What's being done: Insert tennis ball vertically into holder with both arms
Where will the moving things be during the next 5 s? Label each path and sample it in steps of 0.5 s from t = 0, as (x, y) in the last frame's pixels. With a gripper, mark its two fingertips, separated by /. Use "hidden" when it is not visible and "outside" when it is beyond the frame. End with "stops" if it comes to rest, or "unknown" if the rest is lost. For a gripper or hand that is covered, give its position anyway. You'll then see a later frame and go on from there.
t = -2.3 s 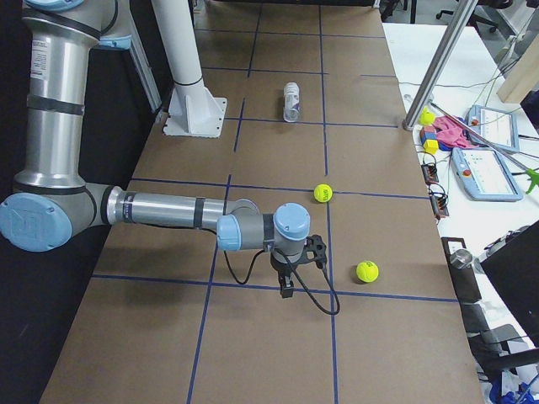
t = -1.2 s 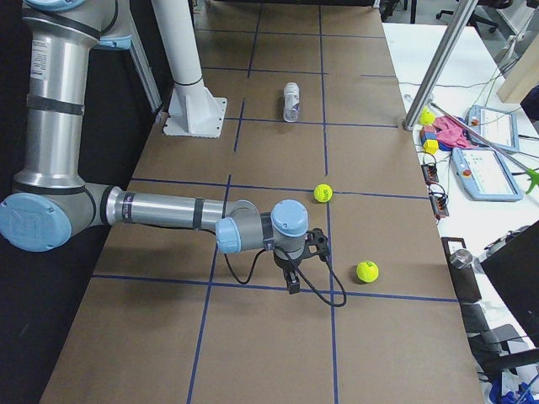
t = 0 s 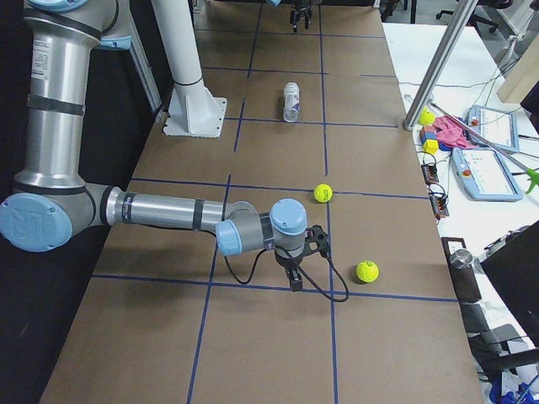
robot's left gripper: (303, 34)/(292, 37) (296, 59)/(282, 60) (298, 70)/(282, 72) (302, 77)/(285, 79) (303, 84)/(285, 87) (305, 97)/(287, 100) (300, 103)/(282, 106) (299, 107)/(281, 110) (299, 108)/(281, 111) stops
robot's right gripper: (286, 259)/(295, 285) (286, 257)/(295, 283) (283, 252)/(292, 278) (282, 252)/(290, 278) (281, 252)/(288, 279) (279, 254)/(286, 282) (276, 257)/(283, 284) (273, 259)/(279, 287) stops

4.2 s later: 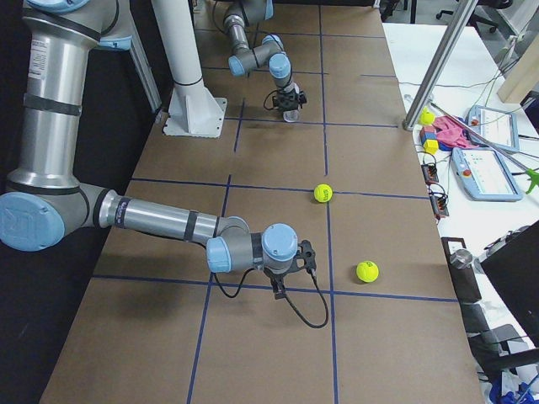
clear tennis ball can: (291, 102) (291, 102) (291, 102) (292, 102) (292, 103) (296, 100) (303, 90) (305, 87) (304, 87) (303, 92) (301, 96)
robot's left gripper: (300, 108)/(282, 111) (301, 110)/(283, 113) (299, 112)/(282, 115) (297, 113)/(282, 116) (299, 115)/(286, 117) (304, 106)/(290, 109) (314, 89)/(300, 96) (316, 81)/(301, 88) (315, 75)/(299, 81) (315, 82)/(299, 87) (306, 89)/(291, 94)
robot's right gripper: (272, 262)/(277, 290) (272, 262)/(277, 290) (272, 262)/(277, 290) (272, 262)/(277, 290) (272, 262)/(278, 289) (273, 261)/(278, 289) (276, 257)/(283, 284) (279, 253)/(287, 280) (281, 251)/(290, 278) (298, 233)/(305, 259) (319, 204)/(324, 229)

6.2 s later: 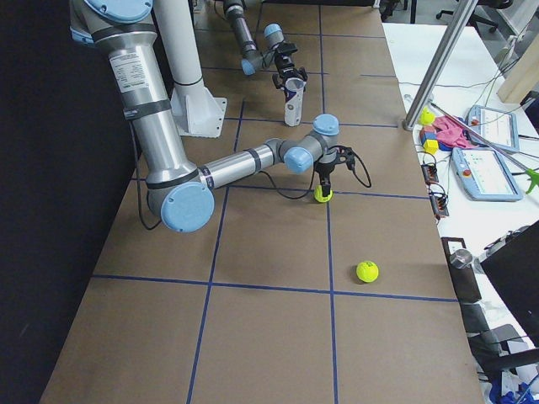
yellow tennis ball: (323, 193) (323, 193) (323, 193) (329, 173) (331, 138) (318, 96) (308, 67) (301, 71) (293, 105) (291, 119) (291, 120)
robot's right gripper: (322, 177)/(325, 195) (321, 184)/(324, 201) (323, 185)/(327, 201) (330, 175)/(333, 188) (335, 114)/(335, 126) (323, 69)/(320, 81) (309, 63)/(306, 75) (302, 67)/(300, 78) (300, 70)/(297, 82) (301, 66)/(297, 82) (313, 97)/(312, 113)

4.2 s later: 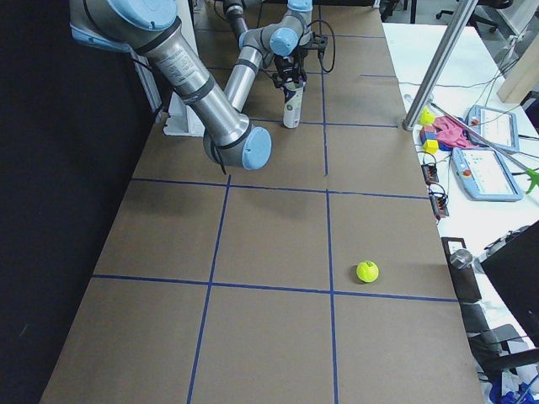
yellow tennis ball: (367, 271) (367, 271) (367, 271) (367, 271) (367, 271) (367, 271) (367, 271) (367, 271) (367, 271) (365, 238) (360, 184)
robot's right gripper: (300, 69)/(296, 83) (304, 71)/(300, 88) (320, 118)/(321, 134) (347, 173)/(353, 191) (367, 227)/(376, 249) (364, 247)/(372, 270) (358, 261)/(367, 283) (361, 263)/(370, 284) (362, 261)/(372, 282) (364, 262)/(372, 276) (372, 202)/(377, 217)

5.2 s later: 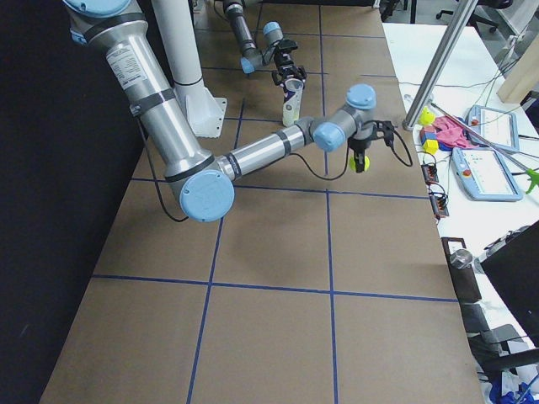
yellow tennis ball: (359, 162) (320, 102) (302, 79) (296, 76) (294, 89) (292, 103) (291, 108) stops
robot's left gripper: (302, 90)/(287, 93) (302, 90)/(286, 93) (303, 89)/(286, 93) (303, 89)/(286, 93) (302, 89)/(286, 93) (302, 89)/(286, 93) (302, 81)/(284, 85) (298, 70)/(280, 74) (310, 61)/(294, 66) (329, 48)/(319, 56) (337, 30)/(332, 39)
robot's right gripper: (358, 161)/(360, 175) (315, 86)/(312, 99) (297, 73)/(294, 85) (296, 71)/(293, 83) (298, 70)/(294, 84) (299, 66)/(294, 83) (315, 71)/(311, 89) (333, 86)/(329, 105) (340, 133)/(343, 153) (354, 177)/(363, 199) (362, 208)/(371, 233)

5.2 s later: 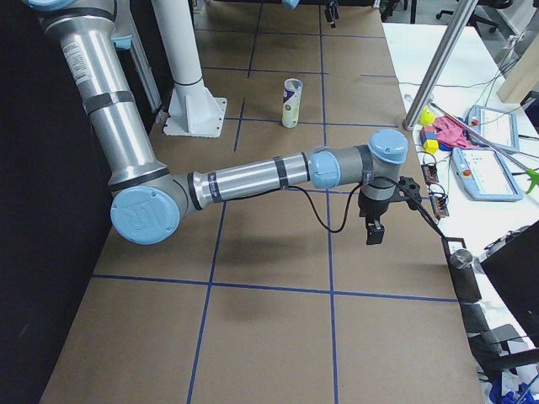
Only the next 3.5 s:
robot's left gripper: (335, 19)/(332, 28) outside/(324, 5) outside outside/(306, 3) stops
robot's right gripper: (363, 218)/(370, 243) (361, 233)/(366, 260) (358, 237)/(362, 264) (353, 240)/(357, 267) (348, 247)/(353, 275) (342, 242)/(345, 269) (331, 245)/(334, 271) (313, 255)/(316, 282)

